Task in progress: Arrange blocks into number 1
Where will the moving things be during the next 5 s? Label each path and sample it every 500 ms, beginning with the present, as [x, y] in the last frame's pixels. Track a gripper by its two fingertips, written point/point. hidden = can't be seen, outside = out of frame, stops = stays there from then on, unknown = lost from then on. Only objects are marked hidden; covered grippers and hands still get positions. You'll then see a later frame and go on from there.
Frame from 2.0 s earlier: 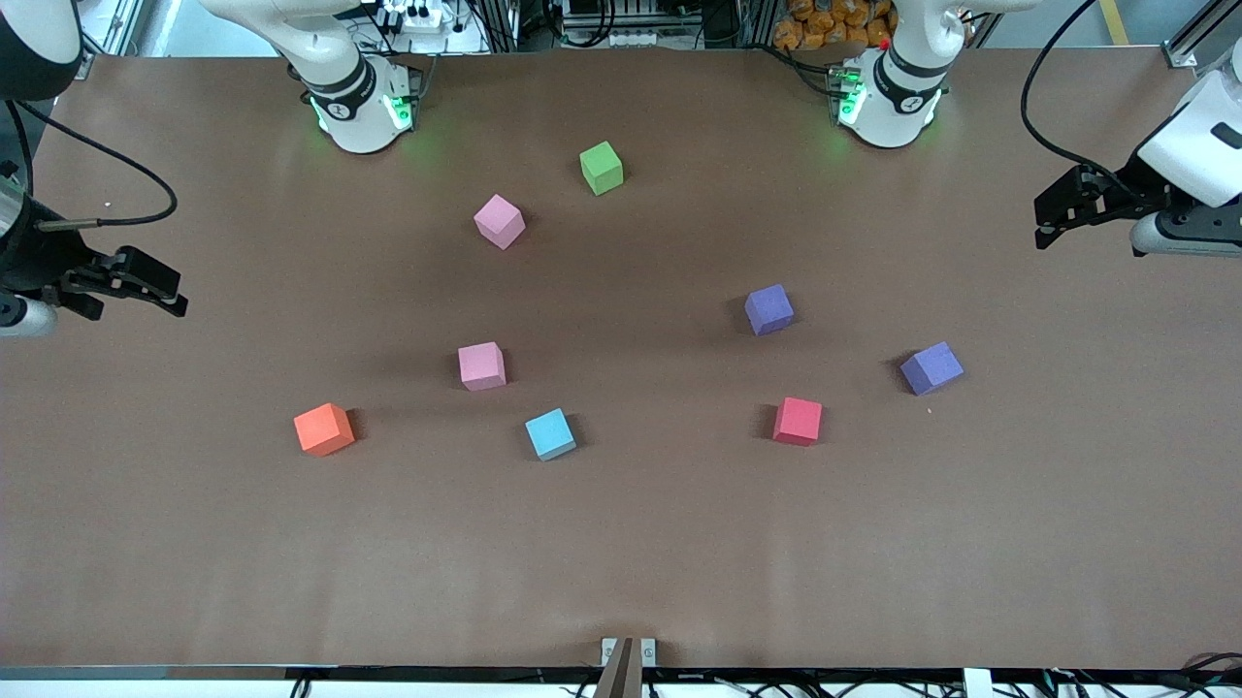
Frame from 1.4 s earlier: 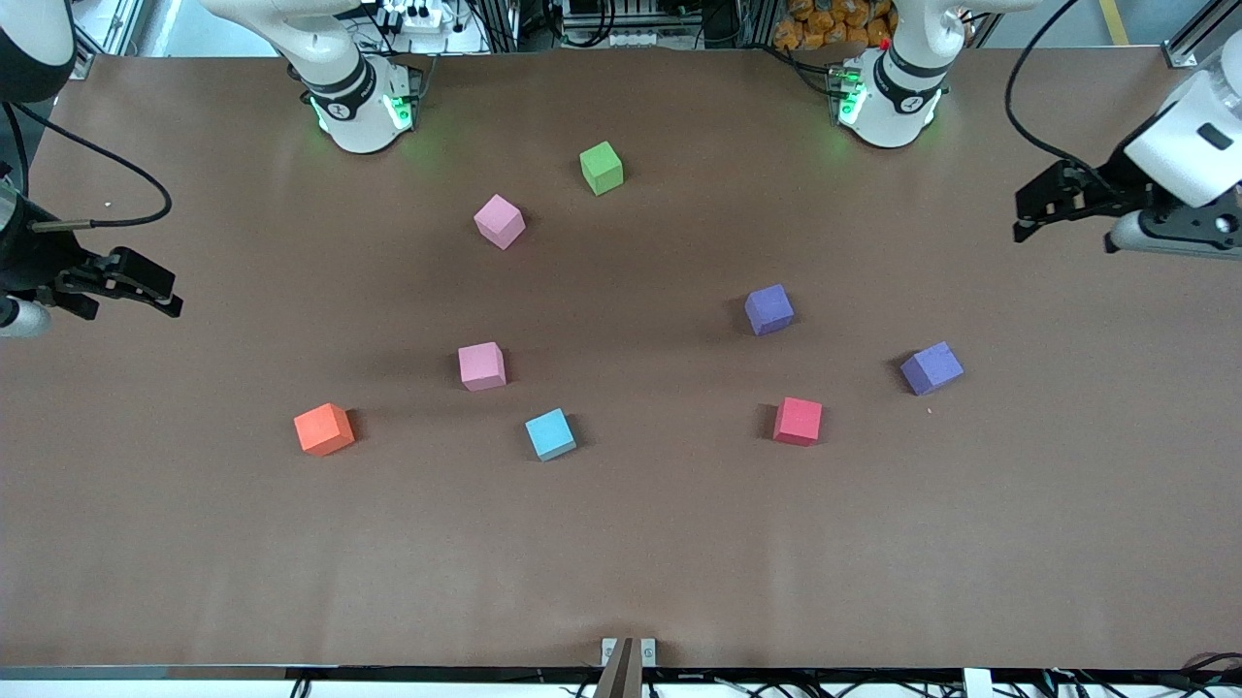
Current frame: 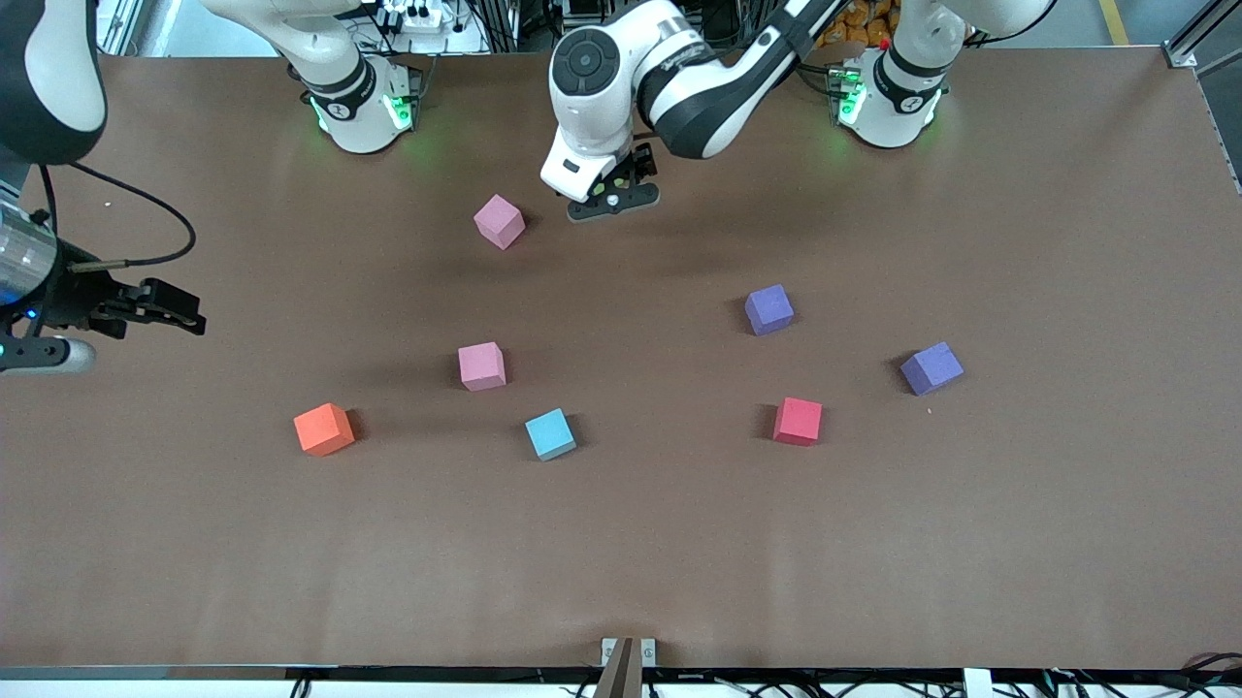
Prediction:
green block: hidden hidden hidden hidden hidden hidden [596, 182] [607, 204] [613, 215] stops
robot's left gripper: [579, 195]/[632, 182] [576, 186]/[623, 171] [578, 179]/[623, 164] [581, 180]/[622, 162] [577, 175]/[617, 156] [576, 158]/[602, 148] [579, 168]/[606, 165] [592, 193]/[620, 193] [599, 203]/[626, 203] [585, 212]/[629, 212] [581, 221]/[631, 217]
robot's right gripper: [128, 331]/[201, 327] [194, 375]/[259, 369] [257, 423]/[314, 407] [280, 426]/[332, 410] [293, 424]/[344, 408] [285, 432]/[336, 415] [293, 438]/[343, 420] [296, 441]/[346, 423] [304, 441]/[342, 427] [304, 443]/[339, 430] [299, 449]/[337, 442]

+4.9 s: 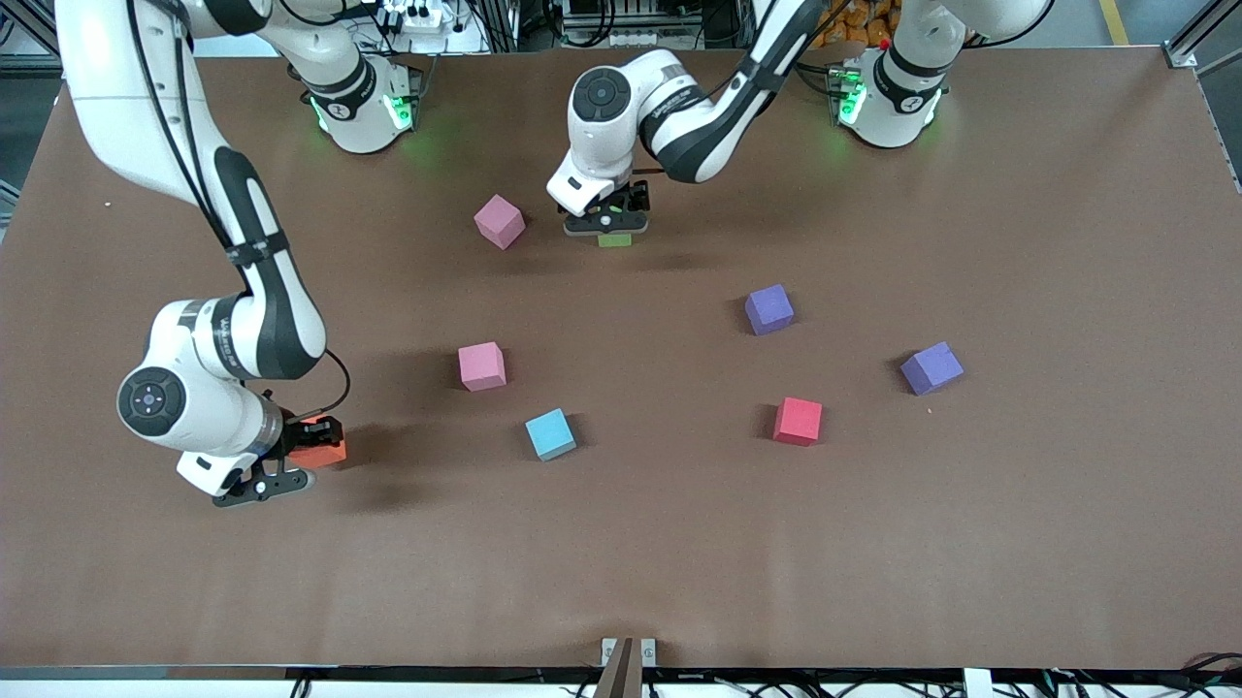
orange block: [316, 442] [365, 416] [491, 352] [594, 282] [620, 256] [622, 248] [618, 248] [614, 248] [613, 248] [613, 248] hidden
robot's left gripper: [578, 218]/[627, 215] [652, 283]/[704, 269] [750, 317]/[800, 299] [762, 316]/[811, 299] [760, 321]/[807, 305] [759, 323]/[806, 306] [755, 325]/[802, 308] [746, 321]/[789, 305] [732, 316]/[761, 309] [655, 311]/[685, 309] [607, 302]/[635, 303]
robot's right gripper: [296, 450]/[334, 441] [341, 422]/[381, 421] [479, 352]/[518, 350] [580, 276]/[616, 273] [601, 257]/[635, 254] [603, 246]/[636, 246] [596, 248]/[628, 248] [588, 249]/[636, 250] [530, 272]/[582, 278] [450, 329]/[504, 327] [442, 344]/[495, 336]

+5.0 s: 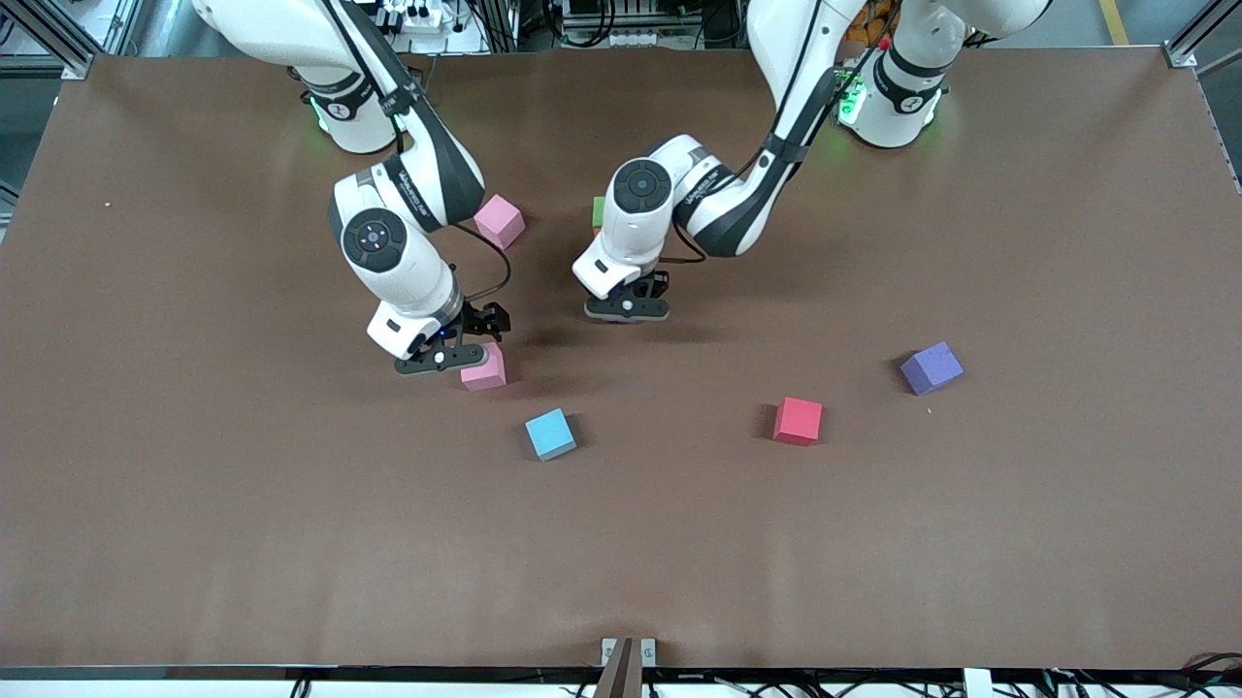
pink block: [481, 364] [481, 364] [481, 364] [481, 364] [481, 364] [478, 368] [521, 355] [556, 341] [580, 328] [604, 315] [611, 309]
robot's left gripper: [605, 300]/[634, 302] [603, 290]/[631, 292] [598, 282]/[625, 282] [596, 279]/[624, 279] [591, 276]/[629, 277] [584, 284]/[634, 282] [678, 341]/[735, 331] [775, 385]/[834, 383] [785, 390]/[842, 398] [775, 395]/[829, 402] [780, 407]/[833, 418]
robot's right gripper: [443, 345]/[496, 337] [441, 355]/[493, 347] [449, 357]/[499, 351] [454, 364]/[504, 358] [457, 368]/[503, 363] [462, 371]/[495, 368] [482, 366]/[517, 364] [542, 344]/[577, 340] [577, 323]/[611, 321] [595, 308]/[628, 306] [593, 309]/[626, 308]

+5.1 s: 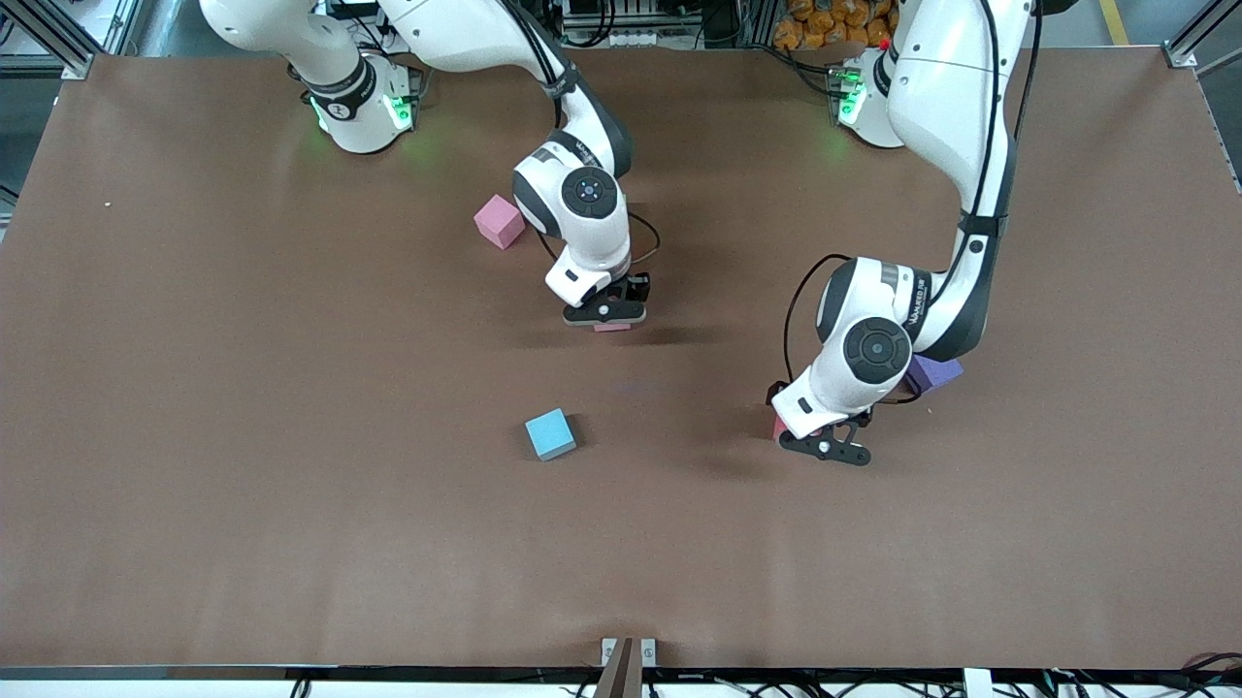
red block: [798, 421] [798, 421] [796, 424] [765, 421] hidden [633, 363] [619, 351] stops
robot's left gripper: [782, 410]/[836, 421] [778, 413]/[831, 424] [780, 421]/[814, 427] [714, 403]/[746, 406] [658, 375]/[688, 377] [619, 361]/[648, 360] [603, 348]/[632, 347] [597, 345]/[626, 344] [589, 341]/[632, 341] [584, 345]/[639, 342] [731, 368]/[795, 351]
robot's right gripper: [594, 308]/[628, 306] [586, 310]/[635, 308] [527, 325]/[582, 329] [397, 321]/[462, 326] [274, 321]/[348, 321] [122, 333]/[201, 325] [98, 332]/[179, 324] [85, 323]/[167, 316] stops

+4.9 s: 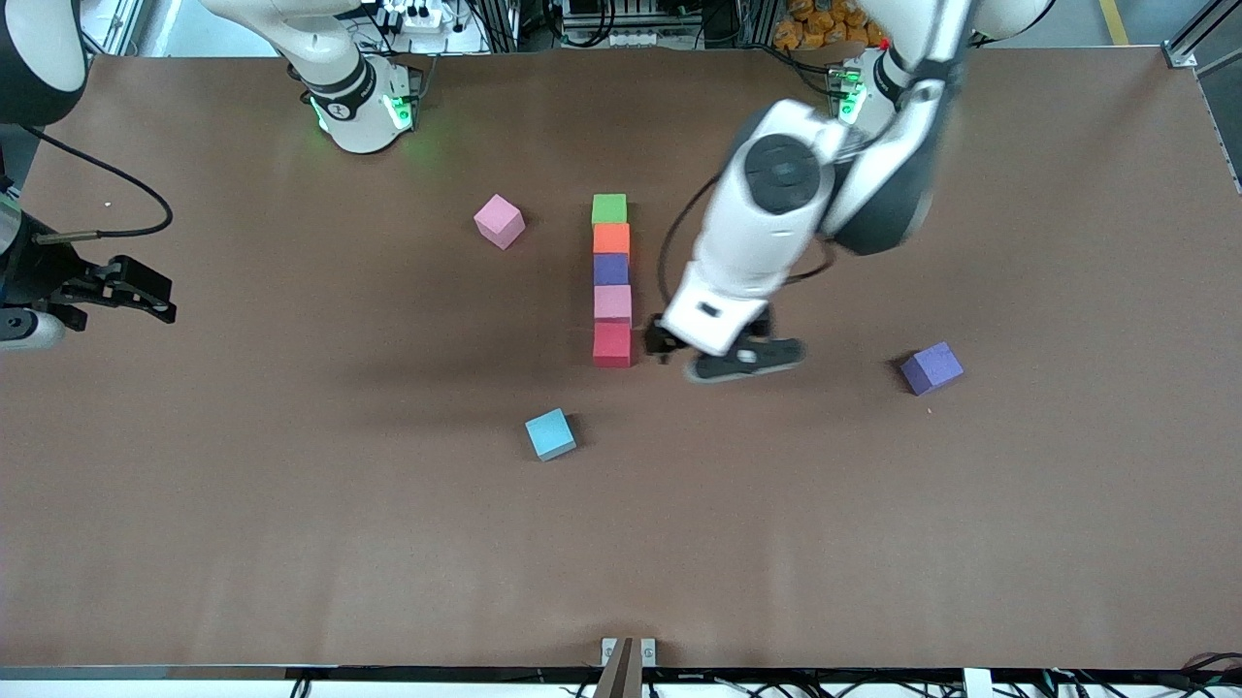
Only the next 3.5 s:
robot's left gripper: [665, 360]/[728, 348] [904, 371]/[969, 352] [1088, 311]/[1157, 299] [1088, 260]/[1170, 251] [1079, 252]/[1161, 243] [1070, 249]/[1155, 241] [1058, 247]/[1143, 241] [1053, 247]/[1139, 241]
robot's right gripper: [89, 323]/[171, 316] [90, 323]/[172, 316] [90, 323]/[172, 315] [90, 323]/[172, 315] [90, 323]/[172, 315] [90, 323]/[172, 315] [74, 308]/[158, 301] [67, 307]/[151, 301]

